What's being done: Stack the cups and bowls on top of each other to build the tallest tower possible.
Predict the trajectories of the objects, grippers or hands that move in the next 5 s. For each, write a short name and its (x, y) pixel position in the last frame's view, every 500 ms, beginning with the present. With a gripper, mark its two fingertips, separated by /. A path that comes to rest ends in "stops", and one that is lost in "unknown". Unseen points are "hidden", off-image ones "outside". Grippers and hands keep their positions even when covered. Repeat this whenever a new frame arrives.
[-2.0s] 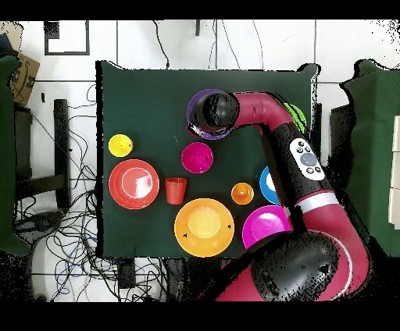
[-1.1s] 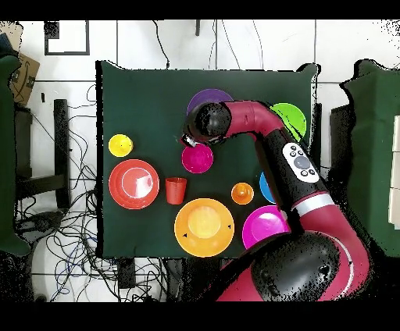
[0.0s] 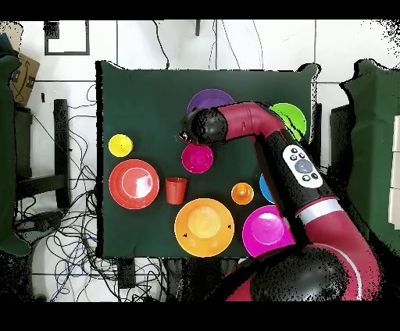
gripper: (186, 129)/(192, 118) (188, 119)/(195, 108) (185, 127)/(191, 116) (180, 135)/(185, 124) (190, 134)/(194, 123) (193, 128)/(197, 117) (192, 128)/(197, 118) (194, 132)/(199, 121) (196, 134)/(201, 123) (199, 137)/(204, 127) (202, 138)/(207, 127)

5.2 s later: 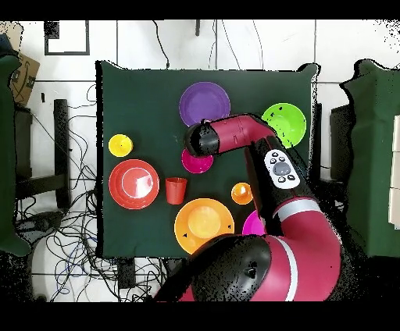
purple bowl: (205, 107) (205, 107) (205, 107) (205, 107) (206, 107) (208, 106) (212, 102) (217, 96) (217, 87) (226, 93) (230, 104)
gripper: (201, 137)/(206, 127) (200, 136)/(205, 126) (199, 137)/(205, 127) (199, 139)/(204, 129) (200, 136)/(202, 131) (200, 128)/(201, 128) (202, 123)/(202, 123) (204, 114)/(204, 114) (205, 109)/(205, 109) (215, 118)/(215, 118) (219, 130)/(219, 130)

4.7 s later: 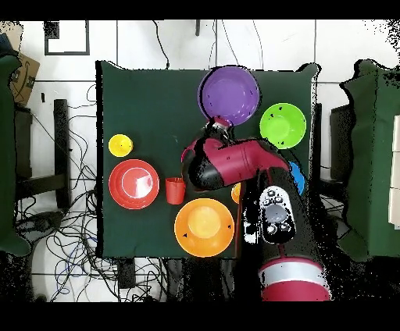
purple bowl: (229, 96) (231, 107) (230, 120) (230, 131) (224, 139) (223, 149) (221, 158) (214, 164) (206, 164) (202, 163) (200, 166)
gripper: (217, 121)/(217, 121) (218, 132)/(218, 132) (215, 142)/(215, 142) (216, 154)/(216, 154) (211, 160)/(211, 160) (208, 172)/(208, 172) (206, 179)/(206, 179) (200, 185)/(200, 185) (192, 184)/(192, 184) (186, 180)/(186, 180) (188, 187)/(188, 187)

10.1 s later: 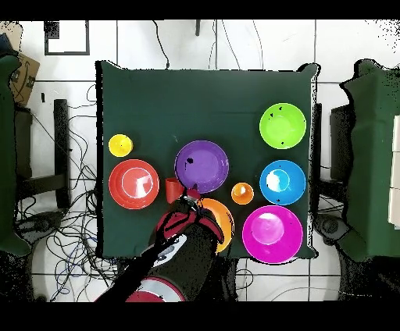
purple bowl: (202, 167) (199, 163) (196, 162) (193, 161) (192, 162) (196, 162) stops
gripper: (194, 188)/(194, 188) (191, 185)/(191, 185) (189, 184)/(189, 184) (186, 183)/(186, 183) (188, 184)/(188, 184) (193, 184)/(193, 184) stops

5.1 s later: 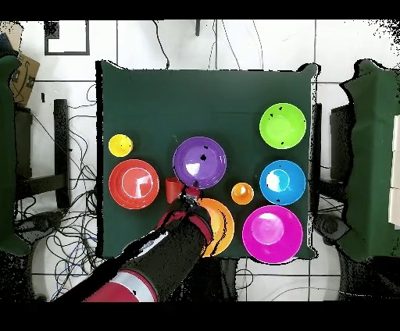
purple bowl: (199, 163) (196, 163) (196, 163) (196, 163) (196, 163) (197, 157) (204, 156) (218, 164) (222, 165) stops
gripper: (196, 185)/(196, 185) (193, 185)/(193, 185) (193, 185)/(193, 185) (192, 188)/(194, 179) (192, 188)/(194, 179) (191, 181)/(194, 172) (190, 176)/(194, 166) (193, 180)/(197, 170) (194, 185)/(198, 176) (190, 185)/(194, 176) (187, 182)/(191, 173)

